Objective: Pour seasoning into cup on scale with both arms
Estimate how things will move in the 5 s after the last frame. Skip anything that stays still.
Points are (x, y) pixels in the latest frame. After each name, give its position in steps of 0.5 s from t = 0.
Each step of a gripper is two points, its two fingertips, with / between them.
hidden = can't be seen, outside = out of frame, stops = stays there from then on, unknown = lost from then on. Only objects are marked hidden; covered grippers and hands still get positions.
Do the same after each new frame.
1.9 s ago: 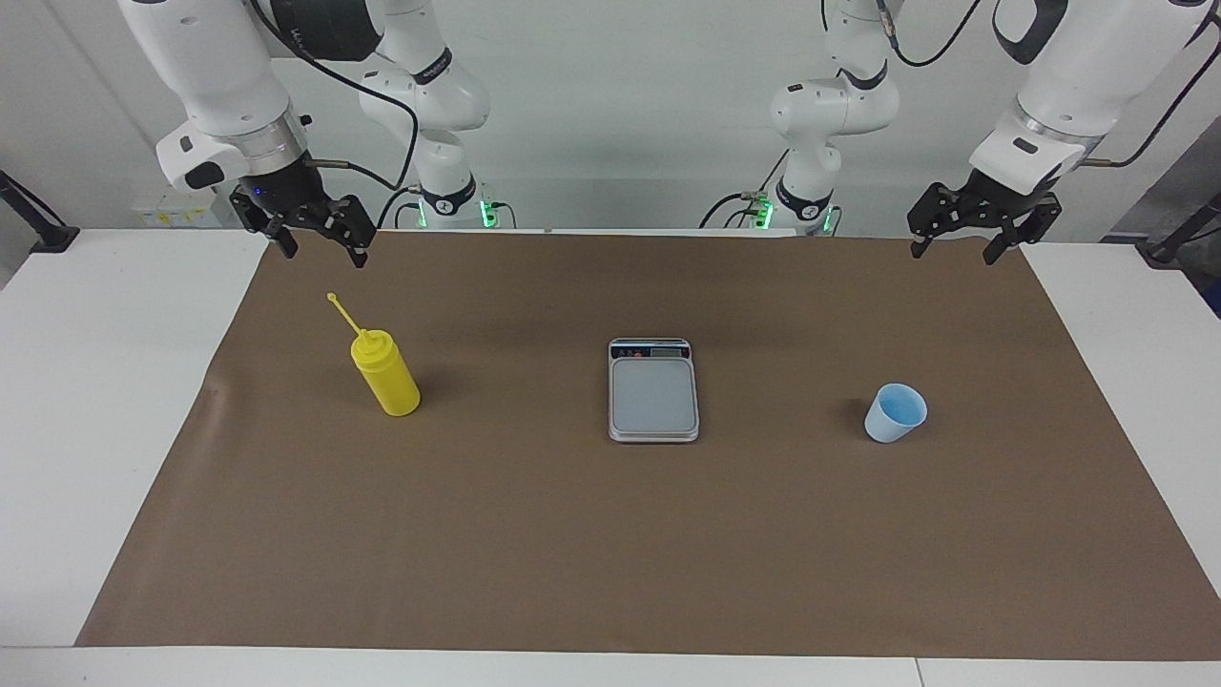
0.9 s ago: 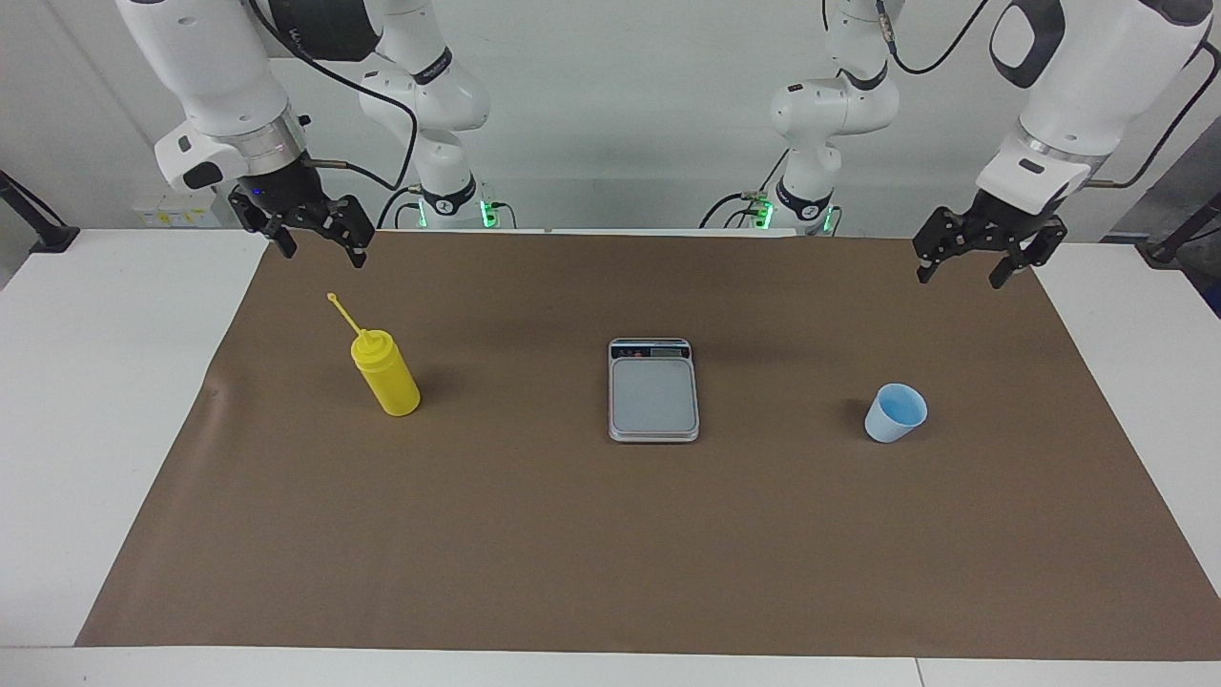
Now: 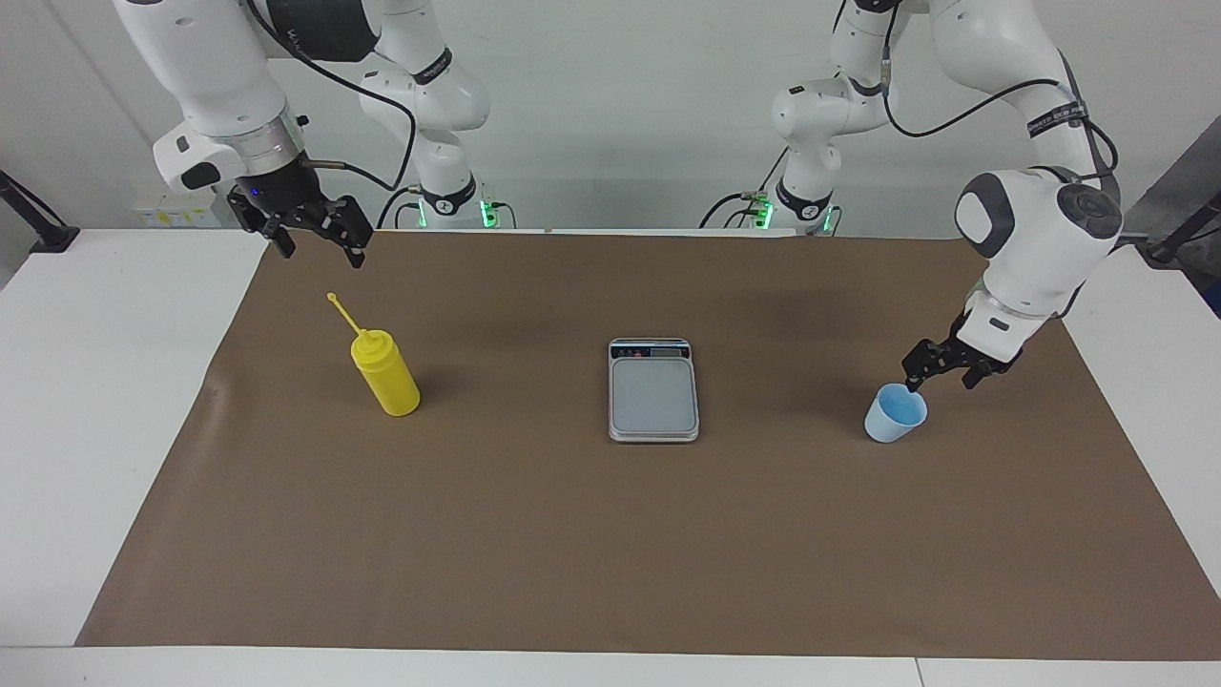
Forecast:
light blue cup: (895, 412) (895, 412) (895, 412) (896, 411) (887, 398) (822, 377) (713, 369) (655, 375) stops
robot's left gripper: (915, 389)/(968, 386) (899, 405)/(948, 399) (890, 414)/(937, 408) (905, 416)/(915, 415) (921, 408)/(924, 408) (843, 381)/(846, 381) (720, 367)/(722, 367) (663, 377)/(665, 377) (666, 384)/(669, 384) (666, 386)/(671, 385) (673, 394)/(719, 387)
robot's right gripper: (291, 253)/(356, 263) (292, 253)/(357, 263) (293, 253)/(358, 262) (296, 250)/(360, 260) (296, 251)/(360, 256) (263, 272)/(327, 259) (261, 297)/(317, 275) (292, 329)/(336, 298) (320, 362)/(360, 326) (349, 375)/(387, 338) (359, 384)/(399, 347)

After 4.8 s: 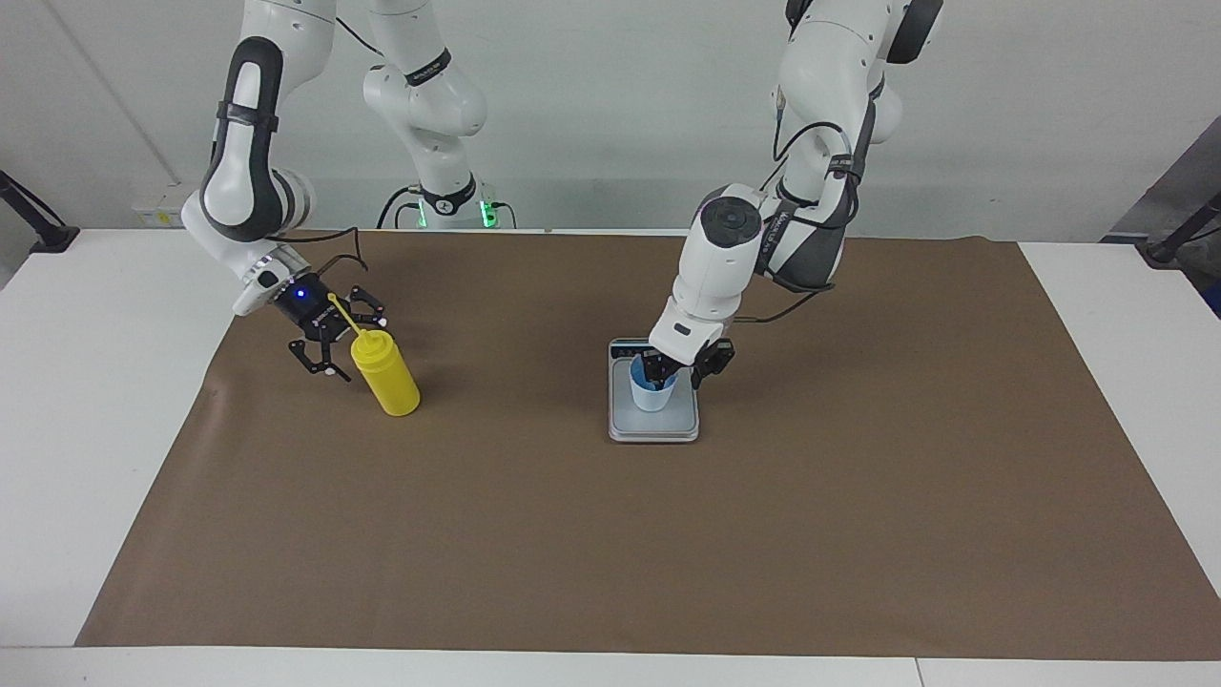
yellow squeeze bottle: (385, 372) (386, 372) (387, 373) (382, 376) (372, 379) (408, 388) (469, 391) (527, 391) (566, 391) (574, 404) (577, 405)
robot's left gripper: (660, 391)/(691, 387) (724, 377)/(779, 370) (811, 348)/(872, 345) (876, 309)/(940, 309) (910, 295)/(976, 294) (912, 284)/(976, 284) (924, 271)/(987, 273) (928, 254)/(994, 258) stops
robot's right gripper: (353, 380)/(392, 343) (372, 393)/(411, 356) (387, 397)/(414, 371) (389, 404)/(411, 383) (366, 401)/(387, 380) (409, 416)/(431, 394) (467, 420)/(486, 399) (527, 415)/(540, 395) (564, 412)/(566, 394) (588, 434)/(582, 417) (578, 427)/(568, 412)

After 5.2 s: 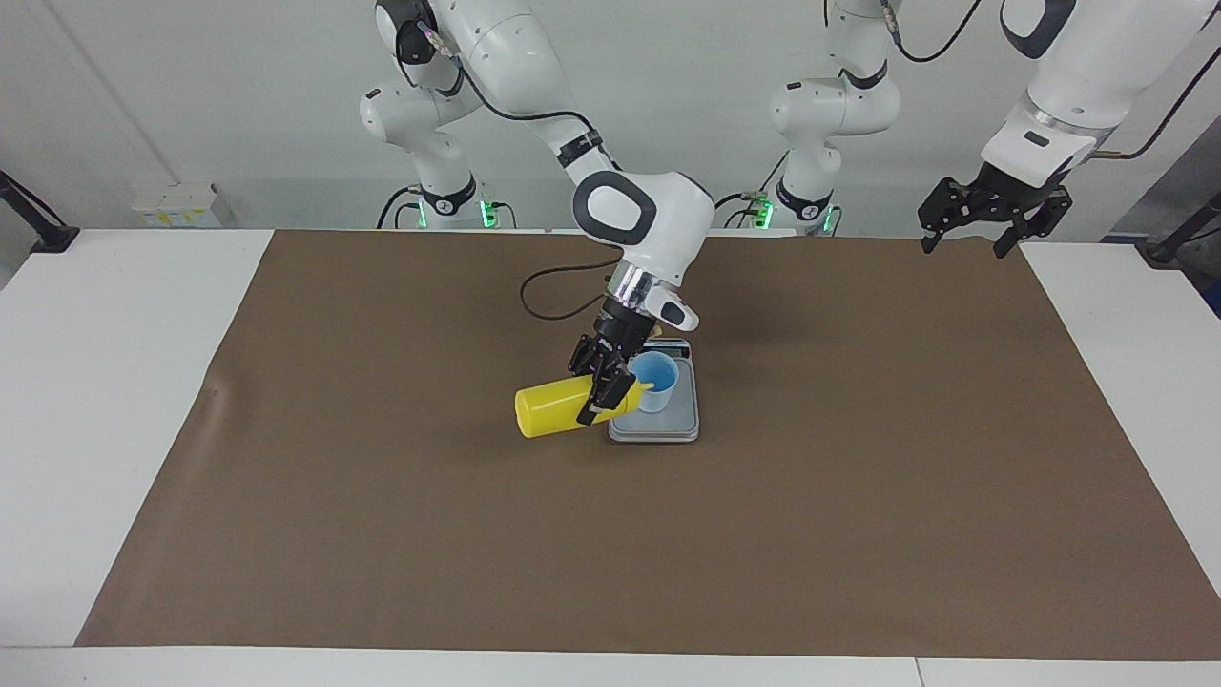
yellow squeeze bottle: (578, 403) (573, 395) (572, 393) (579, 389) (571, 381) (550, 375) (504, 377) (454, 383) (432, 382) (411, 376) (411, 379)
robot's left gripper: (931, 247)/(999, 251) (932, 246)/(999, 250) (930, 246)/(997, 250) (932, 245)/(999, 250) (932, 245)/(999, 250) (940, 246)/(1006, 249) (940, 246)/(1006, 249) (940, 246)/(1006, 249) (955, 256)/(1021, 258) stops
robot's right gripper: (582, 425)/(571, 410) (576, 418)/(563, 402) (577, 415)/(563, 400) (584, 412)/(570, 397) (577, 400)/(571, 383) (552, 400)/(556, 382) (508, 397)/(521, 376) (444, 411)/(462, 387) (442, 407)/(461, 384) (411, 396)/(431, 373) (411, 398)/(440, 364)

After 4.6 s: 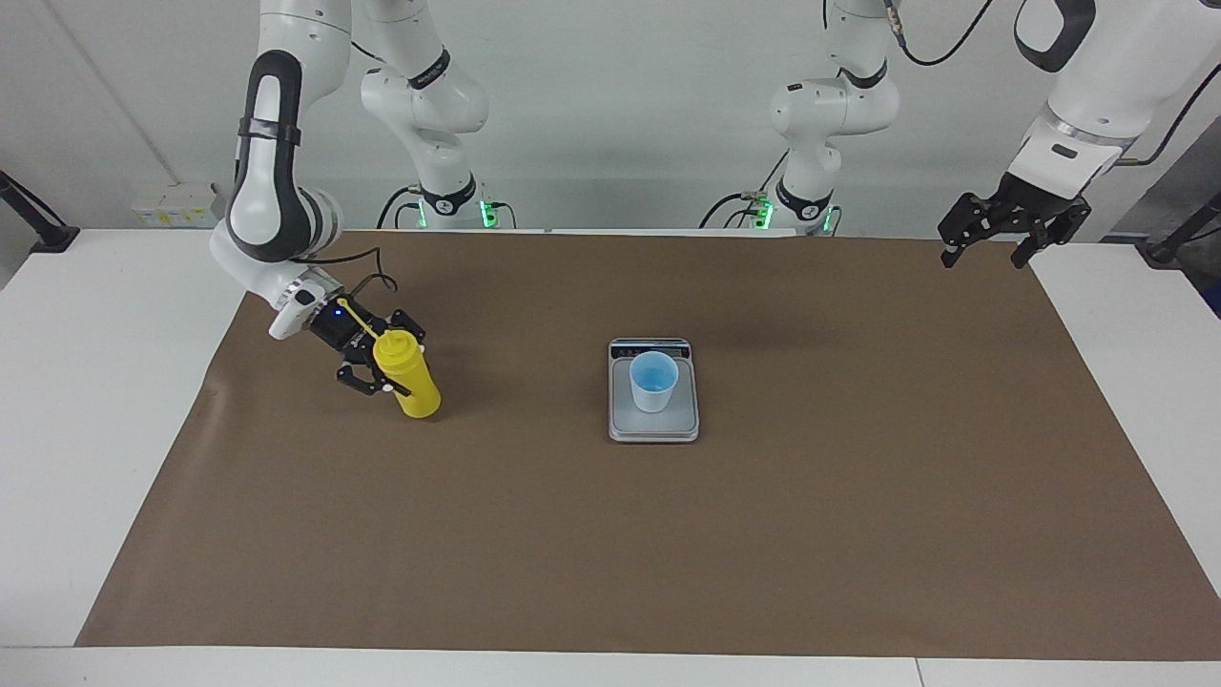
robot's right gripper: (412, 396)/(432, 373) (406, 399)/(440, 359) (396, 399)/(432, 358) (367, 394)/(403, 354) (322, 382)/(360, 345) (239, 373)/(292, 335) (261, 363)/(328, 336) (298, 324)/(371, 313) (279, 285)/(354, 280) (271, 267)/(344, 267) (280, 266)/(349, 267)

